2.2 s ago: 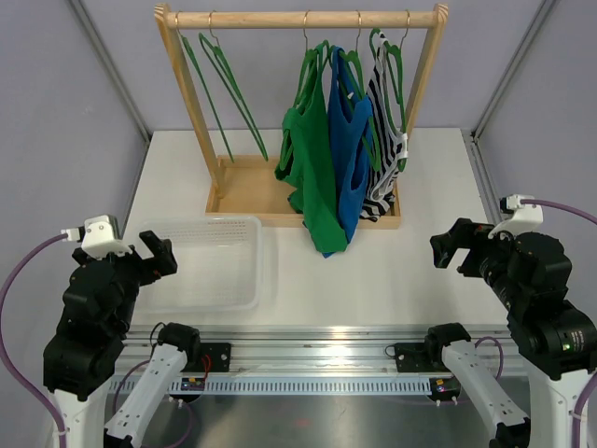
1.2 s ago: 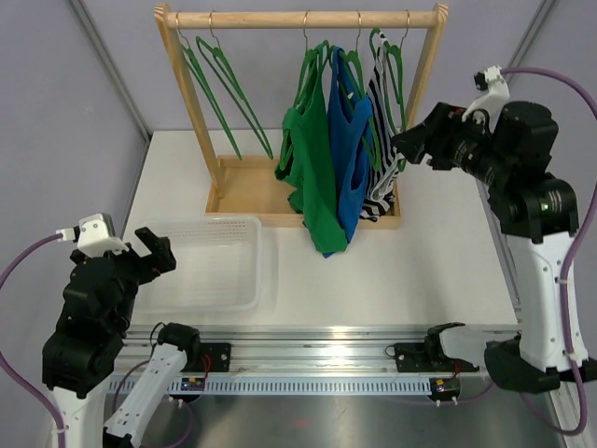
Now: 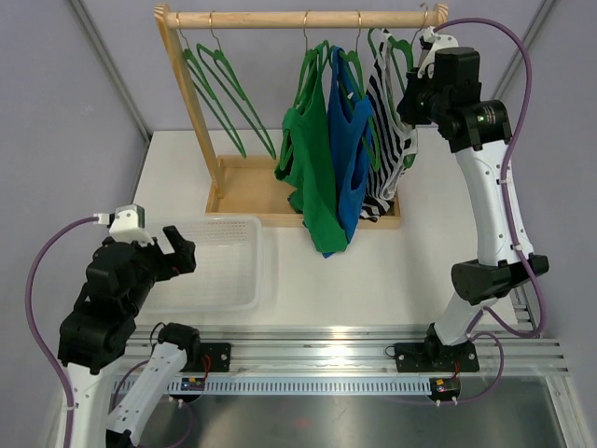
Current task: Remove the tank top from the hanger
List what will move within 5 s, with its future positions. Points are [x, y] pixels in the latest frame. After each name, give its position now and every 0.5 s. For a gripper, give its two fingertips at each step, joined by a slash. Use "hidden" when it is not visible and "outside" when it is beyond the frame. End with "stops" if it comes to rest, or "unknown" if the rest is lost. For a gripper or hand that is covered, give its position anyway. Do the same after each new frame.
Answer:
black and white striped tank top: [387, 138] [393, 137] [411, 171] [417, 230] [416, 270] [411, 281] [382, 270] [357, 270] [344, 271] [354, 276] [363, 292]
green hanger: [398, 88] [408, 82] [437, 122] [444, 195] [442, 247] [437, 261] [412, 260] [395, 266] [386, 251] [401, 198] [452, 148]
robot's left gripper: [155, 249]/[193, 243] [180, 243]/[214, 241] [213, 211]/[240, 224] [286, 146]/[307, 176] [361, 179]/[393, 210] [385, 195]/[390, 200] [322, 181]/[322, 181] [294, 202]/[294, 202] [265, 203]/[265, 203] [293, 230]/[293, 230] [328, 297]/[328, 297]
robot's right gripper: [401, 109]/[402, 109] [410, 103]/[411, 103] [441, 145]/[443, 145] [459, 243]/[460, 242] [437, 274]/[438, 274] [432, 283]/[432, 283] [421, 290]/[422, 290] [419, 303]/[420, 302] [408, 291]/[409, 290] [398, 257]/[399, 257] [431, 201]/[432, 201]

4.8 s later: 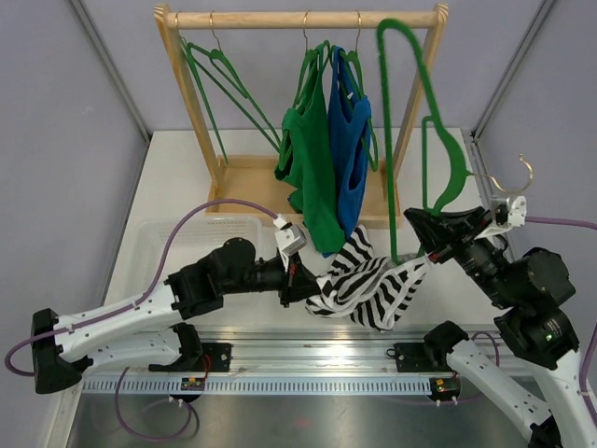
black and white striped tank top: [368, 283] [354, 304] [350, 305] [349, 306] [349, 306] [349, 306] [349, 306] [349, 306] [324, 291] [236, 237] [193, 265]
green hanger: [420, 154] [485, 151] [420, 188] [394, 141] [394, 102] [403, 98] [395, 97] [403, 98] [389, 95] [402, 98] [392, 95]
robot's left gripper: [326, 287]/[326, 287] [300, 281]/[303, 283] [264, 258]/[293, 276] [242, 259]/[271, 277] [238, 262]/[268, 280] [245, 262]/[275, 280] [316, 280]/[346, 299] [346, 309]/[360, 320] [326, 278]/[326, 278] [220, 222]/[220, 222] [173, 251]/[173, 251]
robot's right gripper: [407, 209]/[408, 208] [470, 198]/[471, 198] [424, 221]/[425, 221] [400, 152]/[401, 152] [402, 115]/[403, 115] [388, 122]/[410, 120] [422, 162]/[464, 159] [432, 210]/[471, 204] [432, 221]/[471, 214] [424, 209]/[462, 203] [399, 184]/[432, 177]

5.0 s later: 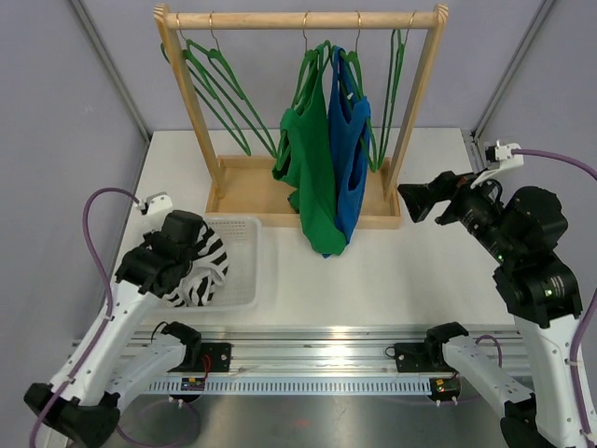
blue tank top: [349, 149] [349, 149] [349, 149] [349, 149] [348, 147] [349, 144] [352, 142] [365, 161] [378, 227] [380, 268] [381, 279]
green hanger: [356, 101] [356, 101] [356, 101] [356, 101] [355, 100] [357, 98] [363, 96] [380, 126] [400, 217] [409, 273] [418, 293]
robot's left gripper: [174, 248]/[175, 248] [160, 256]/[192, 237] [172, 244]/[204, 235] [178, 243]/[210, 236] [181, 242]/[213, 237] [184, 241]/[215, 236] [186, 241]/[217, 239] [189, 235]/[220, 235] [227, 202]/[255, 213] [320, 217]/[350, 239] [345, 223]/[355, 231]
robot's right gripper: [401, 185]/[435, 179] [377, 135]/[407, 135] [356, 113]/[383, 110] [353, 88]/[369, 85] [357, 83]/[365, 82] [358, 80]/[358, 80] [369, 72]/[369, 72] [389, 103]/[389, 103] [410, 204]/[410, 204] [416, 263]/[416, 263] [424, 278]/[424, 278]

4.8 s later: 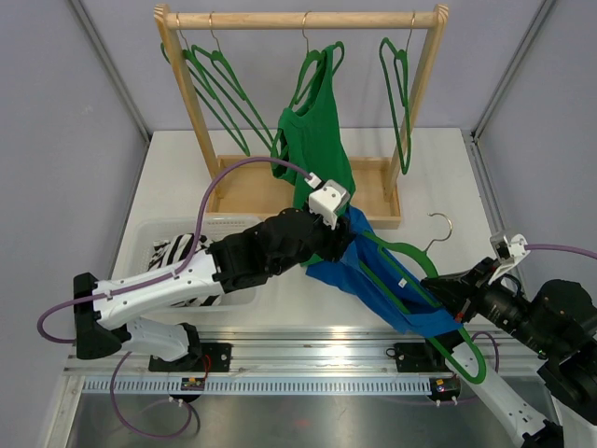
blue tank top: [382, 280] [381, 278] [366, 274] [362, 271] [370, 273] [373, 274] [370, 273] [365, 281] [363, 288] stops
green hanger: [418, 294] [417, 292] [401, 288] [386, 236] [413, 182] [425, 173] [404, 174] [412, 150] [418, 157] [401, 147] [382, 104]
robot's left gripper: [339, 222]/[354, 233] [344, 224]/[344, 224] [281, 212]/[281, 212] [332, 299]/[332, 299] [338, 322]/[338, 322] [330, 309]/[330, 309] [334, 314]/[334, 314] [336, 342]/[336, 342] [309, 295]/[332, 318] [265, 272]/[297, 293] [245, 278]/[276, 297]
robot's right gripper: [423, 278]/[424, 278] [423, 277]/[423, 277] [412, 292]/[412, 292] [405, 254]/[406, 253] [444, 214]/[444, 214] [460, 198]/[460, 198] [407, 207]/[407, 207] [433, 192]/[433, 192] [450, 172]/[450, 172] [414, 142]/[414, 142] [389, 89]/[389, 89]

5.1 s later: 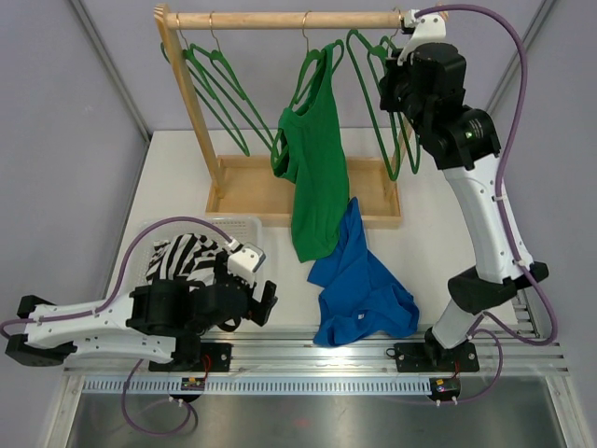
blue tank top: [363, 288] [363, 288] [363, 288] [363, 288] [363, 288] [348, 280] [312, 258] [222, 224] [205, 242] [218, 257] [220, 258]
green hanger: [378, 95] [383, 90] [391, 91] stops
robot's left gripper: [245, 278]/[275, 297] [245, 279]/[276, 299] [266, 279]/[296, 300] [334, 284]/[362, 308] [340, 297]/[362, 314] [346, 296]/[346, 296] [301, 227]/[301, 227] [187, 167]/[187, 167] [184, 206]/[184, 206] [204, 256]/[204, 256] [198, 269]/[224, 251]
robot's right gripper: [386, 82]/[386, 82] [389, 75]/[390, 75] [377, 82]/[415, 80] [436, 155]/[479, 147] [433, 218]/[470, 201] [440, 226]/[476, 208] [441, 224]/[478, 207] [433, 210]/[470, 194] [416, 193]/[450, 177] [387, 183]/[417, 170] [343, 119]/[370, 120]

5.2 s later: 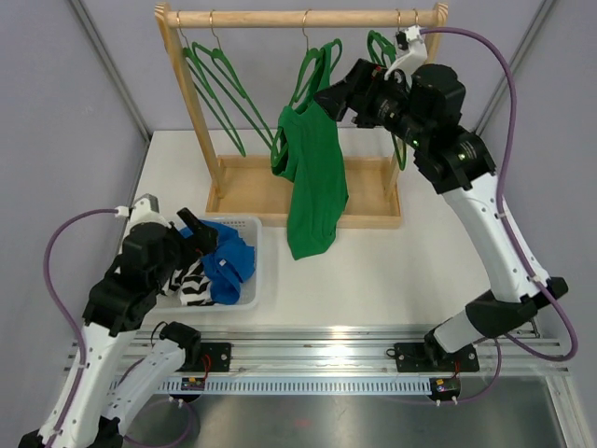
green tank top: [312, 160] [312, 160] [316, 157] [319, 150] [324, 140] [336, 154] [352, 198] [365, 243] [353, 250] [342, 249] [347, 254]
green hanger: [308, 95] [308, 95] [312, 94] [320, 90] [330, 86] [342, 110] [357, 172] [372, 235] [370, 249] [369, 257] [371, 256]
robot's left gripper: [186, 247]/[216, 231] [178, 247]/[212, 246] [179, 244]/[213, 245] [180, 243]/[214, 244] [180, 243]/[214, 244] [191, 233]/[224, 236] [249, 187]/[278, 199] [306, 197]/[327, 209] [304, 199]/[304, 199] [262, 199]/[262, 199] [301, 240]/[301, 240]
robot's right gripper: [317, 96]/[346, 99] [290, 84]/[321, 84] [309, 82]/[324, 81] [328, 83]/[328, 83] [334, 78]/[334, 78] [350, 96]/[350, 96] [371, 189]/[371, 189] [383, 229]/[383, 229] [378, 239]/[378, 239] [396, 266]/[396, 266] [394, 250]/[394, 250]

